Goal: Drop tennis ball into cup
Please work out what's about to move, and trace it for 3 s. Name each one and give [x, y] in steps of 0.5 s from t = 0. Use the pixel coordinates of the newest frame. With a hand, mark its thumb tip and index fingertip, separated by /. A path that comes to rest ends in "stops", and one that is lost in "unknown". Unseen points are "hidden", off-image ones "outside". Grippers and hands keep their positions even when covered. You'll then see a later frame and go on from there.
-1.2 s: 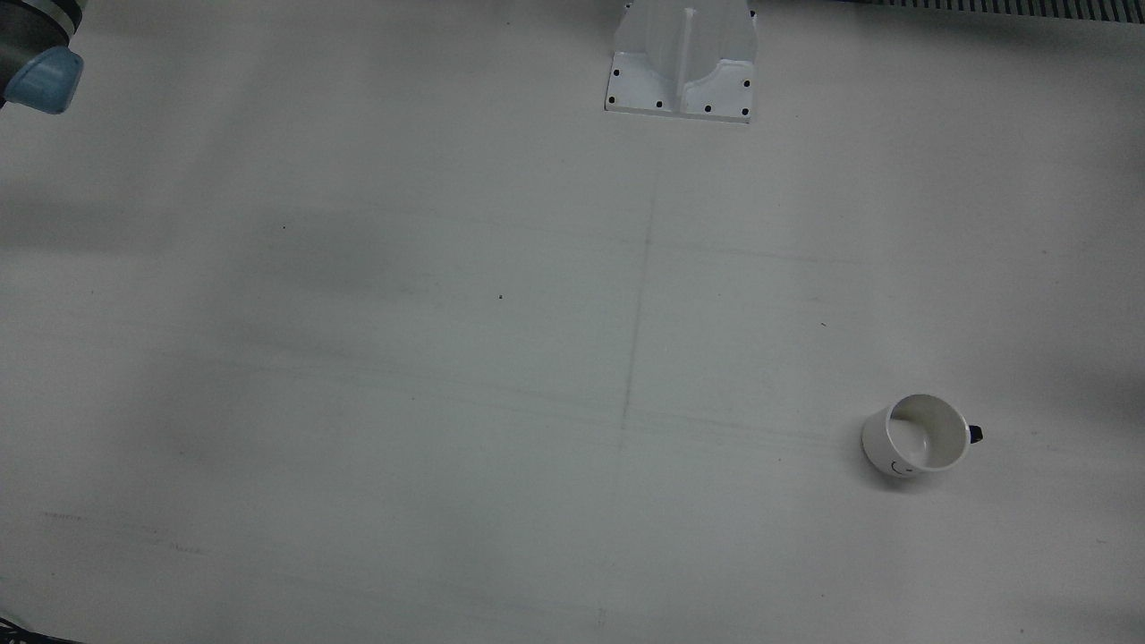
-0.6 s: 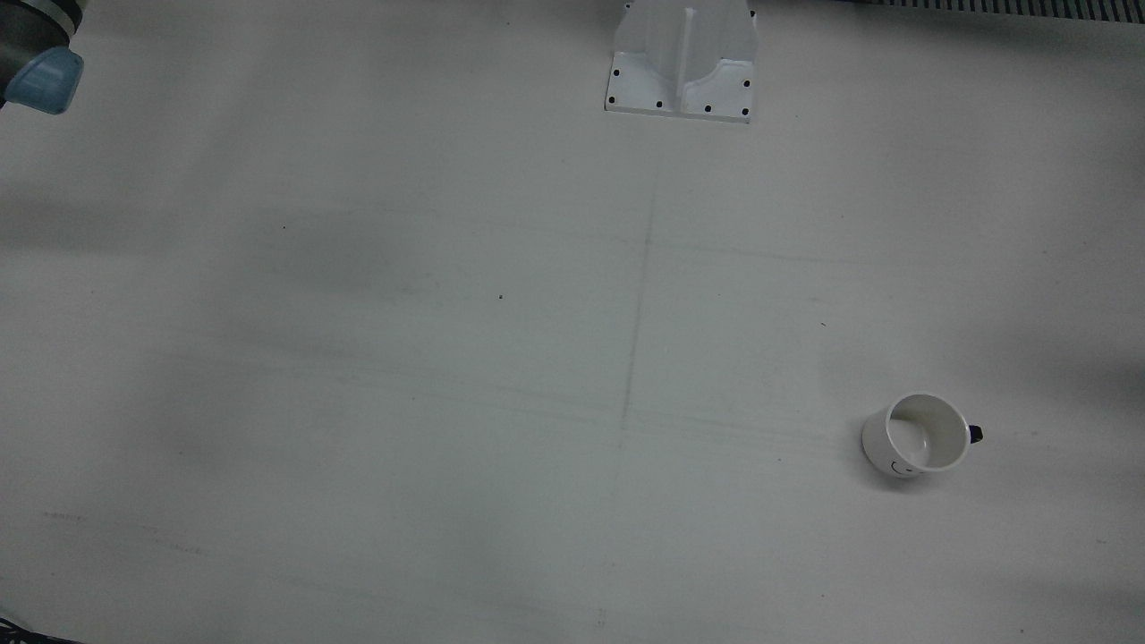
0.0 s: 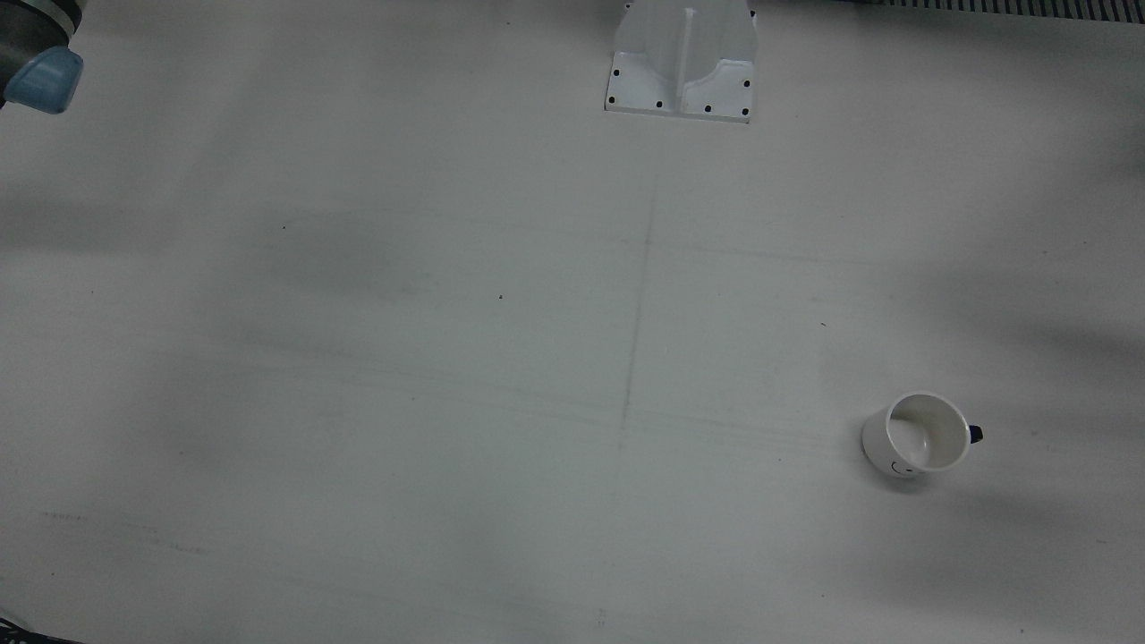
yellow tennis ball: hidden hidden [1014, 379] [1002, 382] [988, 386] [956, 409] [921, 436]
robot hand: outside outside [964, 352]/[925, 424] [953, 331]/[933, 467] [941, 308]/[941, 515] [938, 320]/[946, 531] [936, 340]/[951, 540]

